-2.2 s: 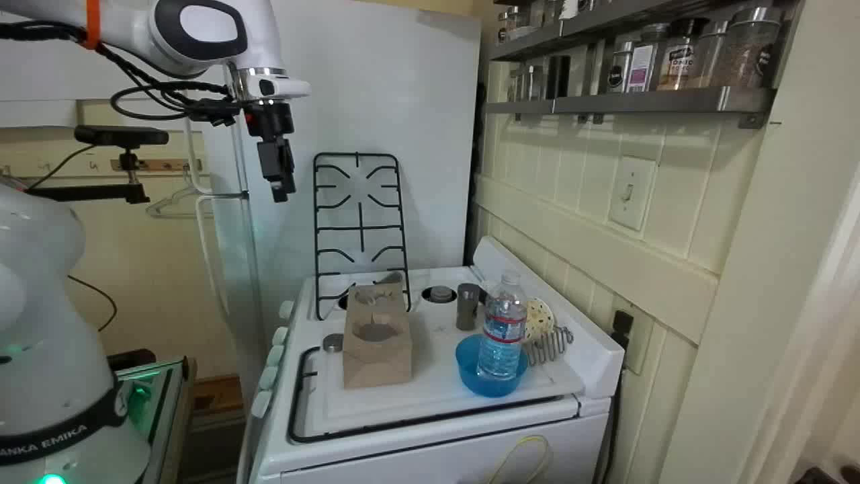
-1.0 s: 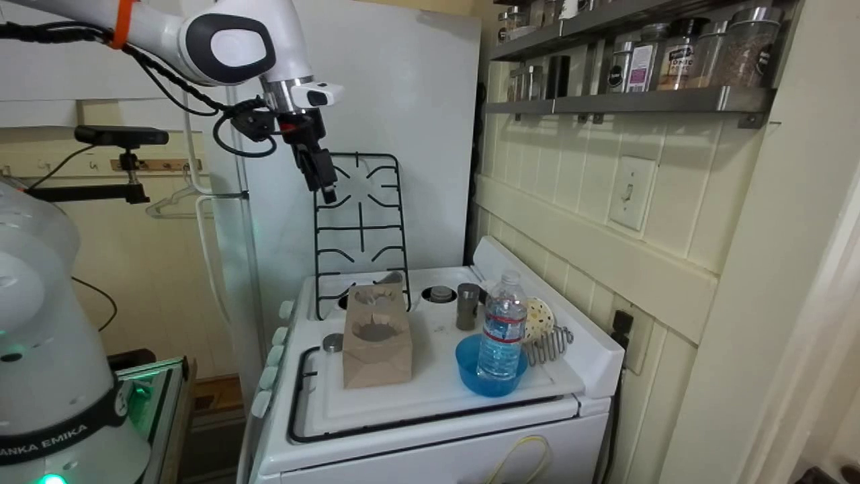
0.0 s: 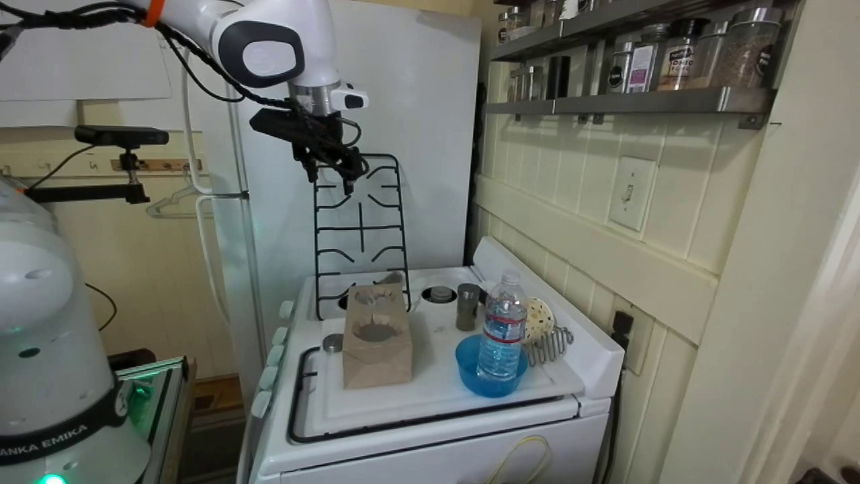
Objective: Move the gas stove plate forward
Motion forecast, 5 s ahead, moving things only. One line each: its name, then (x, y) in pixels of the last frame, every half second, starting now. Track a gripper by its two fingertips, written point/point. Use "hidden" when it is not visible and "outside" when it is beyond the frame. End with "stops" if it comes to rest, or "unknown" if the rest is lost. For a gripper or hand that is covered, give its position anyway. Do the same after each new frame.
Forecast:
gripper: (349, 194)/(316, 183) (358, 197)/(319, 191) (365, 192)/(327, 185) (369, 199)/(334, 193) (378, 219)/(344, 216) (378, 221)/(345, 218) (366, 223)/(345, 220) (363, 220)/(359, 220) (365, 216)/(361, 216) (377, 180)/(373, 179) (374, 176)/(370, 174)

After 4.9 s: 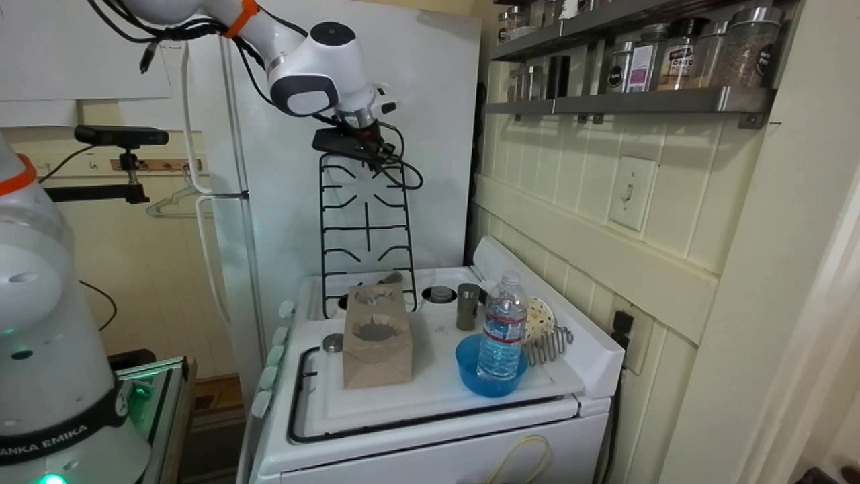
black metal stove grate: (368, 234) (368, 234) (368, 234) (368, 234) (368, 234) (368, 234) (370, 234) (373, 234) (372, 229) (379, 201) (395, 192)
gripper: (377, 171)/(373, 170) (378, 215)/(360, 211) (384, 228)/(351, 220) (374, 230)/(338, 226) (371, 234)/(340, 220) (380, 239)/(356, 219) (383, 241)/(363, 222) (375, 237)/(368, 230) (369, 229)/(367, 227) (375, 199)/(373, 196) (394, 183)/(392, 180)

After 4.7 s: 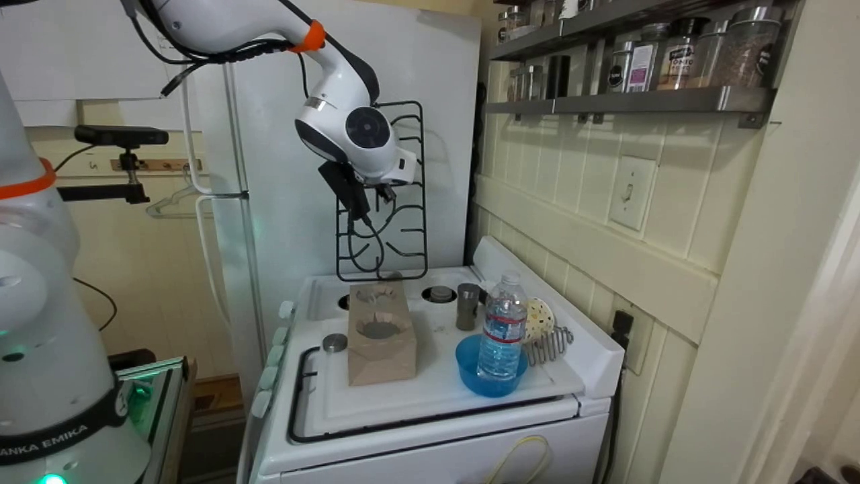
black metal stove grate: (382, 192) (402, 192) (421, 190) (433, 187) (448, 187) (466, 191) (472, 207) (466, 225) (469, 229) (477, 227) (483, 224)
gripper: (379, 190)/(377, 188) (405, 184)/(403, 181) (416, 186)/(415, 183) (428, 185)/(427, 182) (443, 174)/(442, 171) (461, 185)/(461, 182) (472, 198)/(472, 195) (462, 218)/(462, 215) (469, 227)/(470, 224) (474, 225)/(475, 222) (482, 221)/(482, 218)

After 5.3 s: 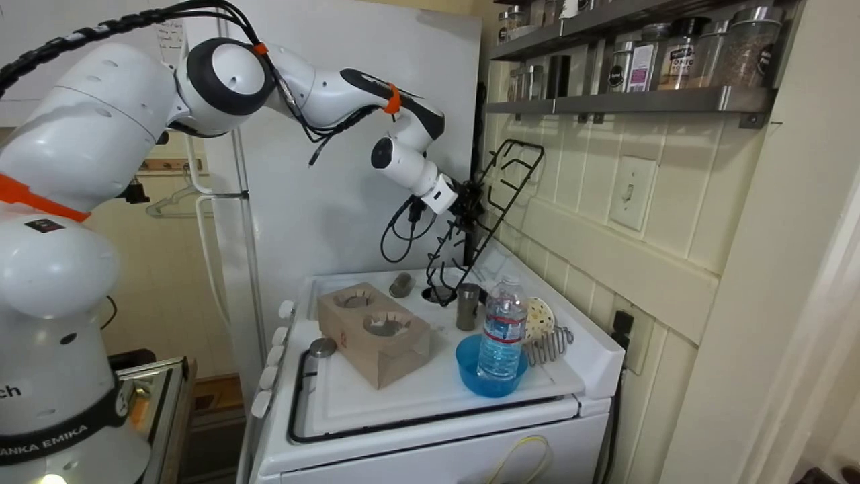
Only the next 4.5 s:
gripper: (484, 217)/(485, 214) (491, 205)/(491, 202) (493, 206)/(493, 203) (492, 207)/(493, 204) (492, 211)/(492, 208) (493, 214)/(493, 211) (493, 217)/(493, 214) (492, 222)/(493, 205) (482, 226)/(486, 199) (470, 223)/(476, 196)

